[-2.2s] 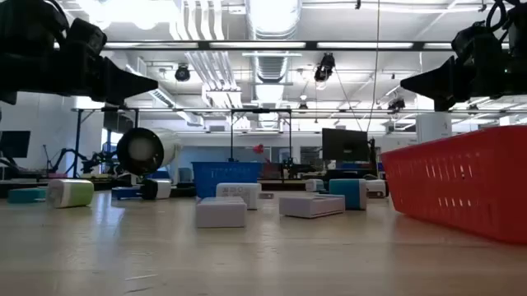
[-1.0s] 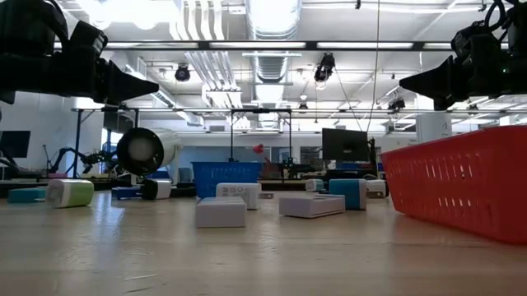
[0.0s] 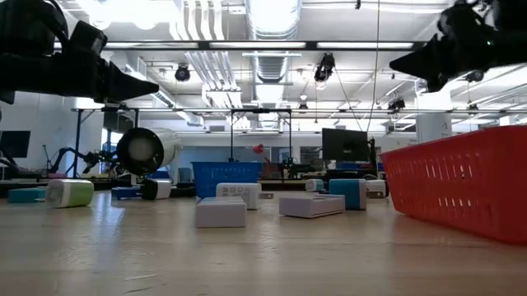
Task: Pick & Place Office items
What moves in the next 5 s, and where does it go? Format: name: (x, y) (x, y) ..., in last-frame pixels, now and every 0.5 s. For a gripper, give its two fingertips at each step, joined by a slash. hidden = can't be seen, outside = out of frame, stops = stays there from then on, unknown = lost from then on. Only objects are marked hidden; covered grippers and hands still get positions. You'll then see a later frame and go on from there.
white wall charger: (375, 188) (375, 188) (375, 188) (375, 188) (375, 188) (374, 179) (369, 134) (364, 90) (377, 73) (389, 71) (394, 68)
right gripper: (389, 64)/(390, 66) (373, 96)/(375, 98) (367, 138)/(371, 141) (368, 171)/(378, 174) (369, 188)/(386, 192) (369, 183)/(382, 187) (363, 138)/(371, 141) (356, 92)/(361, 96) (369, 76)/(371, 79) (380, 74)/(382, 77) (384, 72)/(387, 73)

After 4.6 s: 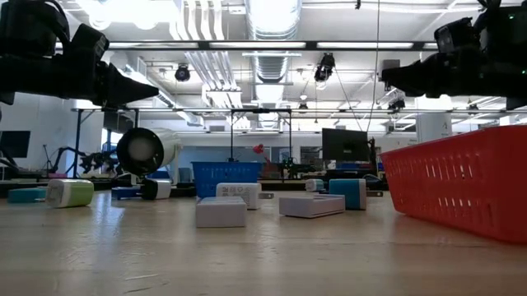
white wall charger: (391, 71) (395, 67) (406, 53) (415, 44) (415, 34) (411, 17) (420, 29) (437, 59) (454, 90) (472, 132) hidden
left gripper: (158, 92)/(158, 90) (158, 94)/(158, 93) (158, 96)/(158, 95) (158, 97)/(158, 95) (158, 98)/(158, 96) (157, 99)/(157, 97) stops
right gripper: (381, 74)/(384, 76) (384, 72)/(388, 72) (395, 59)/(400, 57) (404, 52)/(410, 49) (403, 43)/(413, 38) (399, 27)/(416, 20) (407, 42)/(432, 33) (423, 75)/(457, 68) (439, 109)/(482, 103) (456, 144)/(500, 143) (459, 165)/(502, 166)

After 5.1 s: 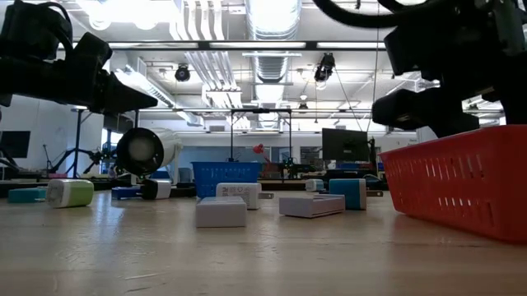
left gripper: (157, 103)/(157, 101) (157, 103)/(157, 101) (157, 103)/(157, 101) (157, 103)/(157, 101) (157, 103)/(157, 101) (157, 103)/(157, 101) (157, 103)/(157, 101) (157, 104)/(157, 102) (157, 103)/(157, 101) (158, 99)/(158, 97) (161, 82)/(161, 81)
right gripper: (459, 169)/(501, 170) (455, 166)/(509, 168) (453, 143)/(508, 139) (451, 121)/(507, 109) outside outside (403, 0)/(408, 0) (416, 16)/(419, 14) (411, 45)/(412, 44) (408, 55)/(409, 55) (407, 57)/(408, 58)

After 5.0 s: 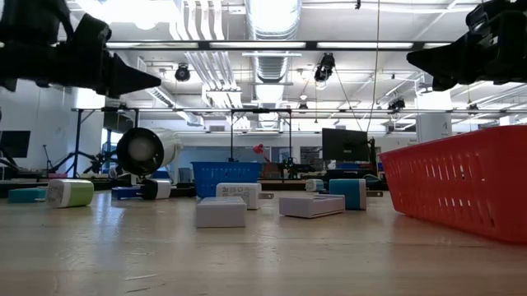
small blue stapler: (128, 193) (128, 193) (128, 193) (128, 193) (128, 193) (128, 193) (126, 192) (144, 137) (157, 78) (144, 55) (136, 58)
left gripper: (161, 82)/(161, 81) (152, 89)/(151, 87) (141, 136)/(142, 134) (133, 171)/(136, 169) (128, 190)/(136, 186) (126, 199)/(135, 194) (127, 199)/(131, 196) (141, 143)/(144, 141) (154, 82)/(155, 81) (144, 60)/(146, 60) (137, 63)/(140, 63)
right gripper: (407, 57)/(408, 58) (407, 57)/(408, 58) (407, 57)/(408, 58) (407, 57)/(408, 58) (407, 57)/(408, 58) (404, 63)/(406, 64) (404, 63)/(406, 64) (404, 63)/(406, 64) (404, 63)/(406, 64) (403, 69)/(404, 70) (402, 71)/(403, 72)

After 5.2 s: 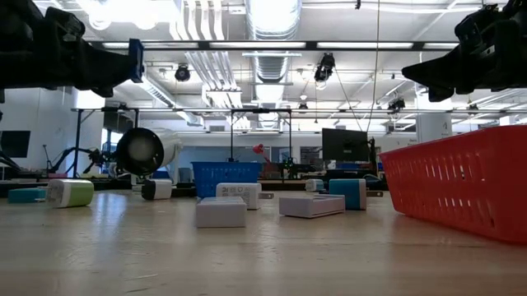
small blue stapler: (136, 61) (179, 68) (213, 94) (235, 151) hidden hidden hidden hidden hidden hidden hidden
left gripper: (136, 66)/(139, 66) (179, 71)/(181, 70) (212, 99)/(214, 97) (231, 158)/(234, 155) (229, 163)/(234, 160) (226, 168)/(233, 165) (209, 134)/(214, 131) (183, 73)/(183, 72) (161, 58)/(160, 57) (155, 75)/(154, 73) (154, 87)/(153, 86)

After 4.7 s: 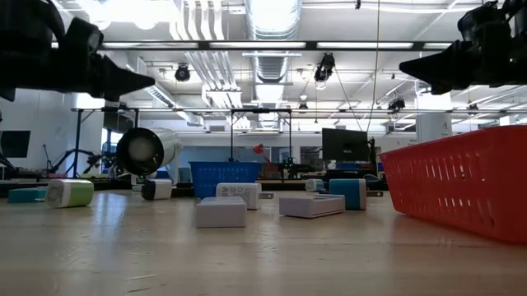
left gripper: (155, 82)/(154, 81) (154, 90)/(153, 89) (154, 88)/(153, 86) (154, 89)/(153, 88) (154, 91)/(153, 89) stops
right gripper: (399, 66)/(401, 67) (399, 63)/(400, 64) (395, 74)/(397, 75) (377, 91)/(382, 93) (359, 109)/(366, 111) (343, 126)/(354, 129) (338, 146)/(356, 148) (333, 166)/(357, 167) (332, 179)/(358, 181) (334, 184)/(358, 186) (335, 186)/(358, 188)

